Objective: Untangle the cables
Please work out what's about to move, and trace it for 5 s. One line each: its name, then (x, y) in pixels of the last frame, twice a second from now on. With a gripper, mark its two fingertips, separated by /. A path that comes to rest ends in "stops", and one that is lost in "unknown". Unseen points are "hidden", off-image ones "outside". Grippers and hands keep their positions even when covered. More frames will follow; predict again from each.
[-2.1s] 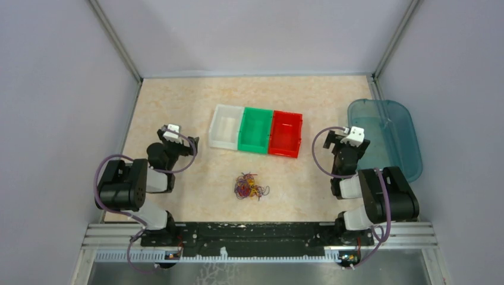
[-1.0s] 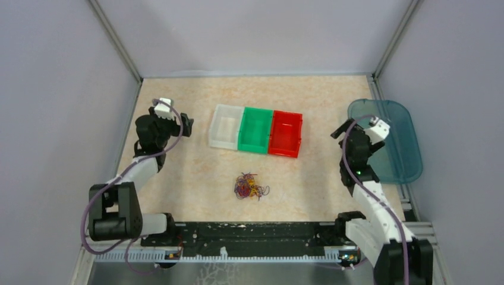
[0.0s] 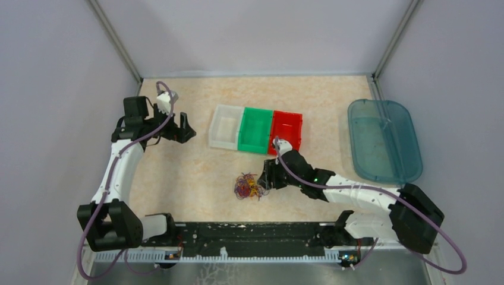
tangled multicolored cable bundle: (250, 187) (250, 187) (250, 187) (250, 187) (250, 187) (250, 185) (244, 180) (228, 176) (228, 178) (226, 184) (230, 185)
yellow cable: (251, 186) (251, 186) (251, 186) (251, 186) (251, 186) (251, 184) (243, 178) (227, 173) (225, 175) (225, 182) (228, 183)
long yellow cable: (251, 186) (251, 186) (251, 186) (251, 186) (251, 186) (251, 184) (243, 178) (227, 174) (225, 175) (225, 183) (228, 184)
robot's left gripper: (178, 126)/(195, 133) (184, 127)/(199, 135) (183, 127)/(198, 134) (184, 127)/(199, 135) (184, 127)/(199, 135) (184, 128)/(199, 136) (197, 135)/(209, 146) (212, 142)/(218, 162) (222, 159)/(223, 171) (223, 168)/(223, 176) (223, 168)/(223, 173)
robot's right gripper: (258, 181)/(267, 179) (253, 175)/(261, 173) (252, 174)/(257, 173) (256, 179)/(261, 177) (256, 181)/(261, 180) (258, 178)/(258, 178) (243, 162)/(243, 162) (230, 161)/(231, 161) (222, 161)/(222, 161) (222, 168)/(222, 168) (224, 173)/(224, 173)

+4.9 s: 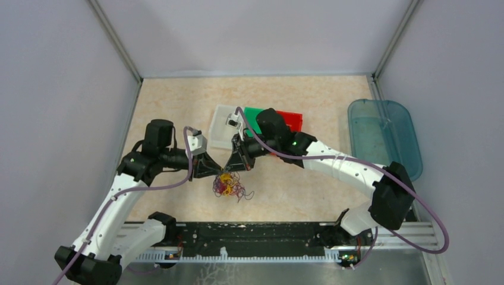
tangled multicolored cable bundle: (229, 185) (235, 187) (233, 190) (233, 187) (232, 183) (232, 178) (232, 173) (230, 165) (226, 166) (231, 171) (239, 182)
yellow cable: (227, 183) (232, 185) (231, 187) (230, 184) (230, 180) (230, 174) (230, 168) (228, 160) (223, 159) (228, 153) (225, 116)
long yellow cable: (227, 183) (232, 186) (231, 188) (231, 185) (231, 181) (231, 176) (231, 170) (228, 162) (223, 163) (229, 168) (236, 180)
robot's left gripper: (223, 171)/(223, 172) (224, 167)/(223, 180) (226, 174)/(226, 180) (225, 177)/(225, 177) (226, 162)/(226, 162) (225, 157)/(225, 157) (227, 159)/(227, 159) (230, 159)/(230, 159) (230, 150)/(230, 150) (225, 129)/(225, 129) (214, 90)/(214, 90)
robot's right gripper: (223, 171)/(223, 171) (226, 175)/(226, 174) (225, 177)/(225, 177) (226, 177)/(226, 177) (233, 162)/(242, 152) (228, 160)/(239, 151) (226, 157)/(237, 149) (223, 151)/(234, 143) (223, 158)/(234, 150) (228, 168)/(239, 161) (234, 175)/(244, 169)

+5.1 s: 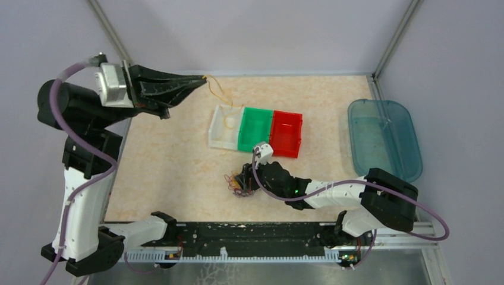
tangled multicolored cable bundle: (240, 184) (239, 195) stops
yellow cable: (224, 106) (210, 88) (220, 116) (222, 123) (224, 121) stops
long yellow cable: (237, 183) (239, 194) stops
robot's left gripper: (205, 77)/(205, 77) (185, 53)/(185, 53) (219, 93)/(219, 93) (223, 107)/(223, 107) (222, 100)/(222, 100) (224, 98)/(224, 98) (222, 112)/(223, 114) (210, 113)/(220, 126) (228, 154)/(230, 169) (245, 187)/(242, 199) (252, 189)/(248, 199)
robot's right gripper: (234, 176)/(245, 171) (238, 178)/(249, 172) (248, 155)/(261, 151) (259, 152)/(273, 148) (261, 150)/(274, 147) (257, 152)/(270, 149) (256, 150)/(270, 147) (253, 154)/(266, 151) (250, 162)/(260, 159) (258, 168)/(267, 165) (267, 165)/(275, 163)

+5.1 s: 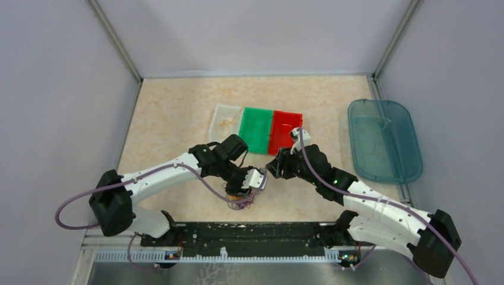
tangled multicolored cable bundle: (242, 194) (246, 190) (250, 185) (249, 189) (249, 190) (249, 190) (250, 188) (251, 182) (253, 176) stops
long yellow cable: (239, 195) (242, 190) (246, 185) (248, 183) (248, 183) (248, 182) (249, 178) (252, 166) (256, 154) (249, 130) (235, 103)
robot's left gripper: (252, 189)/(248, 199) (248, 194)/(248, 194) (248, 174)/(248, 174) (250, 171)/(250, 171) (251, 167)/(251, 167) (250, 165)/(250, 165) (253, 163)/(253, 163) (259, 159)/(259, 159) (258, 136)/(258, 136) (245, 102)/(245, 102) (227, 52)/(227, 52)
robot's right gripper: (266, 165)/(275, 163) (267, 166)/(275, 164) (260, 162)/(272, 157) (245, 168)/(254, 159) (243, 168)/(251, 159) (250, 171)/(258, 161) (243, 168)/(250, 159) (238, 163)/(247, 157) (239, 164)/(251, 159) (241, 167)/(253, 164) (242, 170)/(254, 167)

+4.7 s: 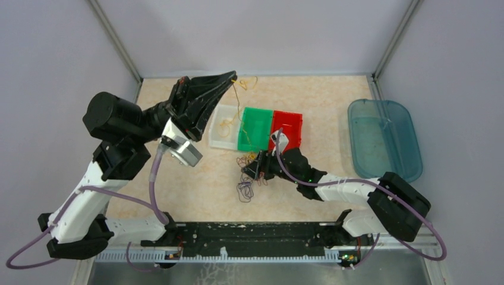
long yellow cable: (244, 116) (226, 92) (202, 79) (159, 96) (168, 115) (217, 124) (221, 106) (213, 92) (218, 86) (221, 100) (225, 114)
robot's left gripper: (236, 75)/(236, 75) (206, 32)/(206, 32) outside outside outside (236, 64)/(236, 64) (209, 34)/(209, 34) (201, 2)/(201, 2) (204, 6)/(204, 6) (214, 28)/(214, 28) (218, 59)/(218, 59)
robot's right gripper: (242, 169)/(253, 166) (243, 172)/(254, 169) (246, 177)/(257, 176) (252, 180)/(263, 180) (251, 181)/(264, 179) (249, 179)/(261, 175) stops

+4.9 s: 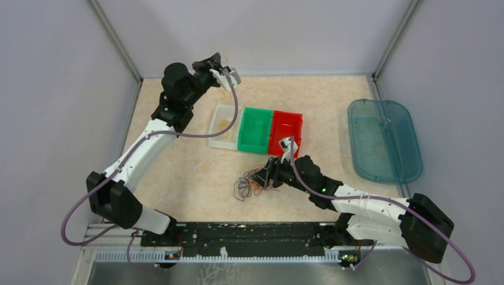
long yellow cable: (224, 113) (225, 120) (226, 123) (226, 126) stops
robot's left gripper: (218, 54)/(218, 54) (220, 72)/(220, 72) (227, 89)/(227, 89) (228, 110)/(228, 110) (230, 118)/(230, 118) (226, 93)/(232, 112) (233, 119)/(235, 139) (250, 167)/(246, 179) (251, 174)/(250, 178) (248, 167)/(248, 167) (245, 165)/(245, 165)
robot's right gripper: (250, 176)/(260, 172) (252, 173)/(262, 170) (255, 170)/(264, 167) (257, 168)/(266, 166) (259, 168)/(269, 165) (259, 169)/(268, 166) (260, 172)/(270, 170) (263, 171)/(273, 170) (265, 169)/(275, 168) (262, 169)/(272, 168) (251, 165)/(261, 164)

